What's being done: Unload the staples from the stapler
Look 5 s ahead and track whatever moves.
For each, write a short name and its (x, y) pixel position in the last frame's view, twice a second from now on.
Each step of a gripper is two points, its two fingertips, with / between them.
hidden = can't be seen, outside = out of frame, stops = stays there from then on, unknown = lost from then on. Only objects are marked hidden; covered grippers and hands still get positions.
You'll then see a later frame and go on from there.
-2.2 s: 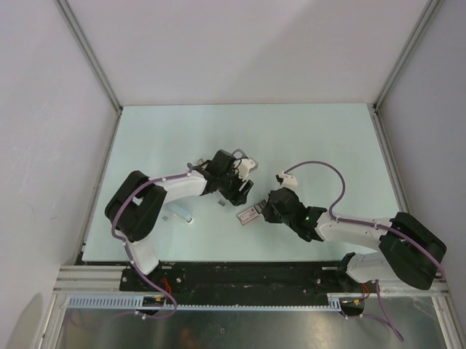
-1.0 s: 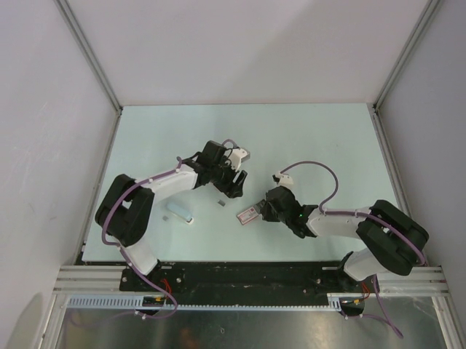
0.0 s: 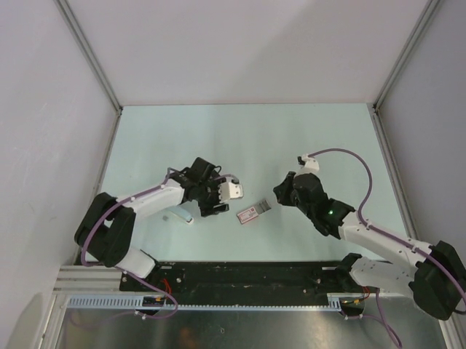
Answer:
small grey staple strip: hidden hidden hidden hidden hidden hidden (255, 184) (263, 166) (270, 146) (270, 142) (267, 151)
robot's left gripper: (216, 197)/(218, 213) (223, 195)/(220, 211) (225, 198)/(220, 212) (226, 201)/(222, 210) (224, 205)/(223, 206) (228, 205)/(228, 205) (250, 188)/(250, 188) (266, 166)/(266, 166) (278, 136)/(278, 136) (271, 135)/(271, 135) (269, 144)/(269, 144)
robot's right gripper: (275, 189)/(275, 189) (279, 188)/(279, 188) (280, 188)/(280, 188) (282, 186)/(282, 186) (284, 186)/(284, 186) (287, 187)/(287, 187) (285, 185)/(285, 185) (274, 180)/(275, 180) (268, 171)/(274, 167) (275, 165)/(283, 158) (270, 157)/(275, 151)

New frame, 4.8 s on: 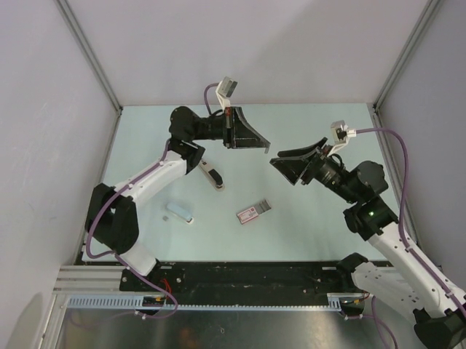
small grey staple strip: (267, 150) (267, 152) (267, 153) (267, 153) (271, 164) (265, 192) hidden hidden hidden hidden hidden
robot's left gripper: (269, 144)/(269, 144) (269, 146)/(269, 146) (269, 148)/(269, 148) (268, 148)/(268, 148) (260, 142)/(260, 143) (237, 162)/(245, 168) (224, 187)/(232, 194) stops
robot's right gripper: (272, 159)/(278, 152) (265, 156)/(269, 151) (265, 154)/(267, 152) (265, 154)/(266, 153) (270, 166)/(271, 166) (264, 196)/(265, 196) (263, 209)/(264, 208) stops

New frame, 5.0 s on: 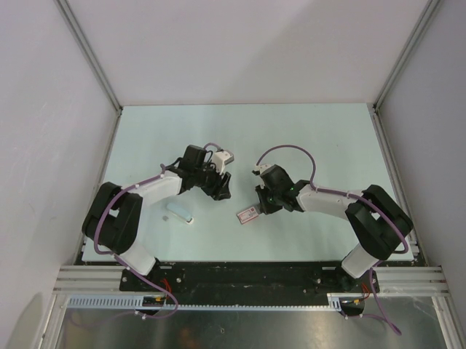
robot's left gripper: (222, 189)/(230, 196) (222, 189)/(230, 196) (222, 189)/(230, 197) (222, 189)/(230, 197) (222, 189)/(230, 197) (223, 190)/(230, 197) (231, 199)/(238, 208) (228, 203)/(234, 214) (230, 209)/(235, 221) stops
robot's right gripper: (262, 209)/(264, 209) (260, 208)/(262, 207) (261, 208)/(263, 207) (261, 209)/(264, 207) (260, 209)/(264, 206) (264, 188)/(265, 187) (277, 199)/(278, 199) (273, 201)/(273, 202) (271, 202)/(272, 203) (270, 202)/(271, 203) (268, 204)/(269, 204)

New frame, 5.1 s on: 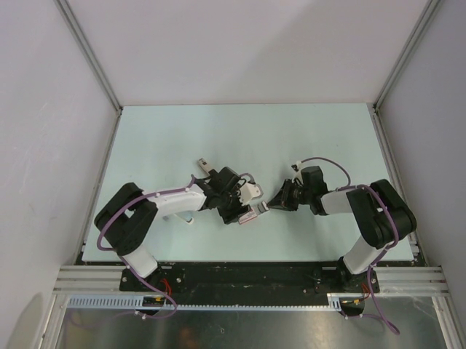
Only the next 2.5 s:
robot's left gripper: (232, 208)/(237, 220) (233, 208)/(238, 220) (233, 208)/(238, 220) (233, 208)/(238, 220) (233, 207)/(238, 219) (228, 168)/(236, 182)
robot's right gripper: (267, 204)/(268, 205) (264, 206)/(264, 207) (259, 209)/(259, 209) (256, 211)/(256, 211) (264, 207)/(269, 209) (272, 193)/(290, 198)

